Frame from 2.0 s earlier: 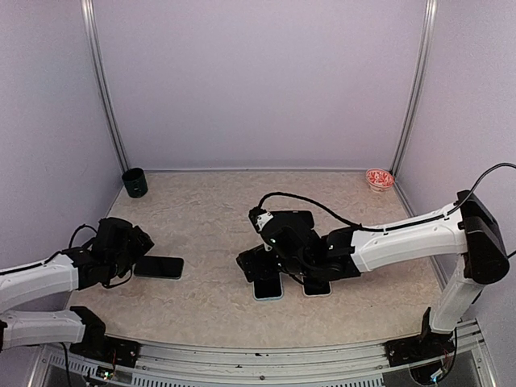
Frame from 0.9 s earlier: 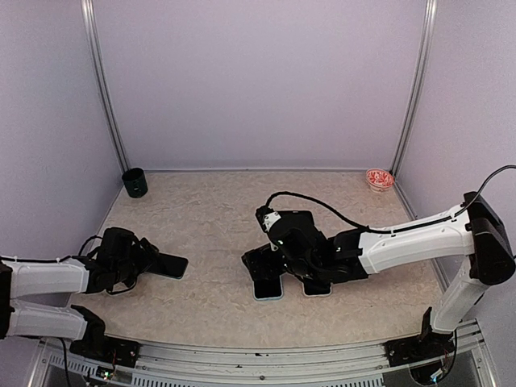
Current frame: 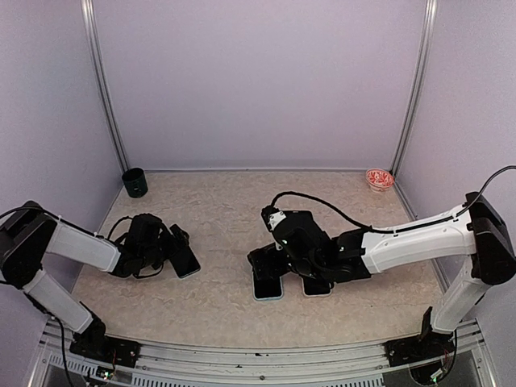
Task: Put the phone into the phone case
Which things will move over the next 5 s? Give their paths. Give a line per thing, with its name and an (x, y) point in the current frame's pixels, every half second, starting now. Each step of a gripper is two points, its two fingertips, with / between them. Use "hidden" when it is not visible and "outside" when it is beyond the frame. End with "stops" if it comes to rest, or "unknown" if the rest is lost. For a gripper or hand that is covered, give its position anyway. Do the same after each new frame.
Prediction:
bare black phone: (181, 257) (205, 262) (221, 269) (227, 273) stops
black phone case: (290, 219) (290, 219) (290, 219) (290, 219) (290, 219) (290, 219) (290, 219) (290, 219) (289, 220) (281, 224) (261, 233)
robot's left gripper: (166, 253)/(187, 236) (190, 258)/(213, 243) (209, 265)/(232, 250) (213, 269)/(236, 253) (203, 272)/(227, 257) (208, 276)/(232, 262) (212, 280)/(236, 266) (201, 275)/(226, 261) (192, 276)/(218, 262) (190, 276)/(215, 262) (188, 277)/(213, 262)
robot's right gripper: (250, 256)/(282, 243) (289, 218)/(320, 212) (309, 216)/(336, 213) (307, 222)/(328, 221) (271, 225)/(294, 219) (275, 227)/(300, 222) (278, 232)/(301, 229) (296, 219)/(320, 217) (305, 220)/(318, 219) (308, 221)/(308, 221) (282, 222)/(282, 222)

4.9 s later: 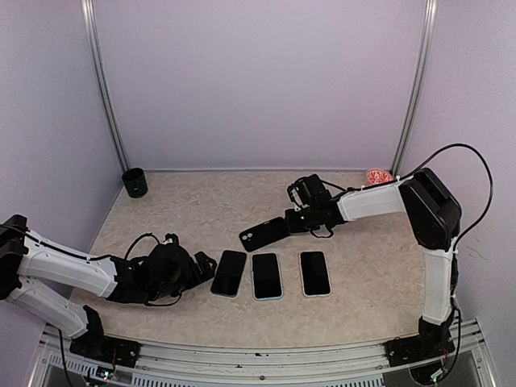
black phone case: (264, 234) (243, 227) (246, 228) (236, 235) (218, 245) stops
robot's left gripper: (189, 277)/(215, 263) (183, 278)/(208, 262) (182, 281)/(206, 266) (183, 282)/(207, 266) (186, 282)/(210, 267) (202, 285)/(227, 273) (216, 291)/(241, 283) (189, 266)/(210, 251) (177, 272)/(198, 256) stops
robot's right gripper: (288, 225)/(288, 225) (258, 207)/(258, 207) (269, 219)/(269, 219) (256, 231)/(256, 231) (234, 238)/(252, 236) (255, 236)/(284, 225) (259, 256)/(288, 242) (222, 283)/(254, 265) (205, 280)/(239, 267) (203, 287)/(237, 277) (212, 289)/(245, 280)

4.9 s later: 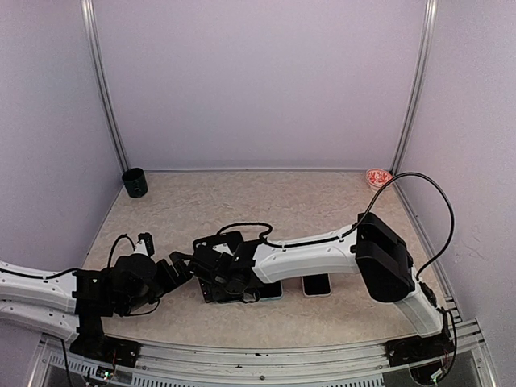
bare black phone: (228, 279) (228, 279) (228, 279) (228, 280) (226, 285) (222, 288) (218, 290) stops
robot's left gripper: (173, 274)/(196, 258) (173, 273)/(195, 257) (170, 270)/(190, 253) (167, 270)/(188, 253) (162, 271)/(183, 253) (166, 271)/(187, 254) stops
robot's right gripper: (211, 289)/(244, 280) (216, 288)/(246, 281) (218, 288)/(243, 280) (219, 289)/(242, 278) (217, 291)/(239, 278) (214, 299)/(232, 283) (205, 294)/(225, 275) (203, 301)/(225, 276) (210, 309)/(231, 285) (211, 307)/(229, 286) (211, 305)/(227, 287)

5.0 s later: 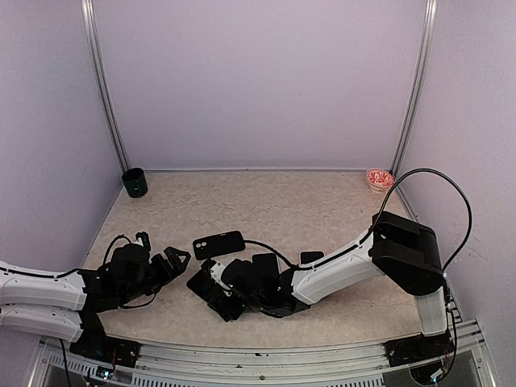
bare black phone: (214, 291) (216, 291) (220, 293) (220, 293) (220, 293) (220, 293) (220, 293) (220, 293) (221, 293) (226, 292) (225, 288)
robot's left gripper: (168, 271)/(188, 254) (168, 272)/(189, 256) (169, 274)/(190, 258) (170, 274)/(191, 258) (166, 271)/(186, 255) (166, 273)/(186, 256) (166, 273)/(187, 257) (164, 277)/(185, 260) (164, 276)/(184, 259) (169, 277)/(189, 262) (189, 280)/(207, 269)
robot's right gripper: (211, 305)/(227, 287) (213, 304)/(228, 285) (219, 300)/(233, 282) (201, 290)/(221, 262) (211, 303)/(230, 276) (214, 306)/(232, 280) (214, 308)/(232, 283) (213, 306)/(231, 282) (214, 301)/(228, 283) (225, 302)/(237, 281) (222, 299)/(233, 277)

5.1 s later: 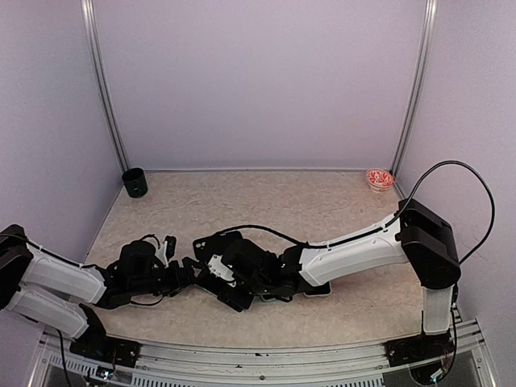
bare black phone: (224, 287) (225, 285) (225, 282) (226, 278) (222, 266) (219, 260) (220, 261) (220, 261) (222, 259) (224, 254) (229, 244)
robot's left gripper: (193, 279)/(209, 270) (204, 276)/(212, 271) (210, 271)/(212, 270) (213, 271)/(213, 270) (206, 257)/(206, 256) (202, 252)/(203, 251) (203, 250)/(203, 250) (203, 252)/(204, 251) (205, 249)/(206, 249) (205, 248)/(206, 247) (210, 235)/(210, 235)
robot's right gripper: (220, 298)/(232, 276) (221, 298)/(233, 276) (219, 295)/(231, 273) (218, 288)/(238, 257) (260, 272)/(286, 247) (285, 274)/(313, 253) (290, 277)/(317, 256) (285, 282)/(311, 260) (283, 285)/(308, 262) (283, 276)/(310, 253) (282, 248)/(305, 230)

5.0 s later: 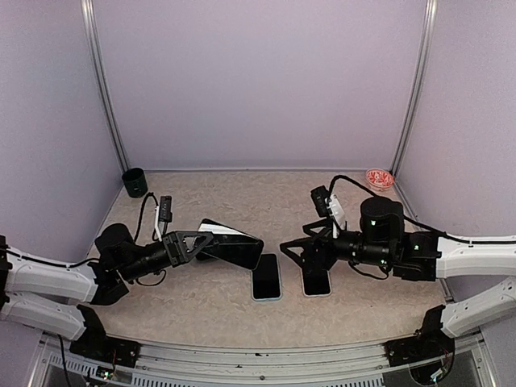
bare black phone: (230, 244) (255, 233) (264, 228) (268, 226) (271, 227) (274, 229) (281, 232) (287, 229) (290, 224) (297, 224) (301, 223)
robot's left gripper: (211, 235)/(211, 235) (235, 221)/(235, 221) (244, 218)/(244, 218) (248, 217)/(248, 217) (250, 218)/(250, 218) (249, 215)/(247, 216) (218, 218)/(221, 213) (186, 233)/(201, 222) (188, 240)/(205, 231) (185, 247)/(202, 239) (189, 250)/(202, 244)
robot's right gripper: (282, 246)/(304, 229) (280, 241)/(292, 227) (276, 241)/(281, 227) (274, 245)/(277, 233) (275, 242)/(277, 237) (277, 241)/(278, 240) (285, 241)/(286, 241) (288, 237)/(289, 236) (289, 232)/(290, 232) (294, 229)/(295, 229) (300, 228)/(301, 228)

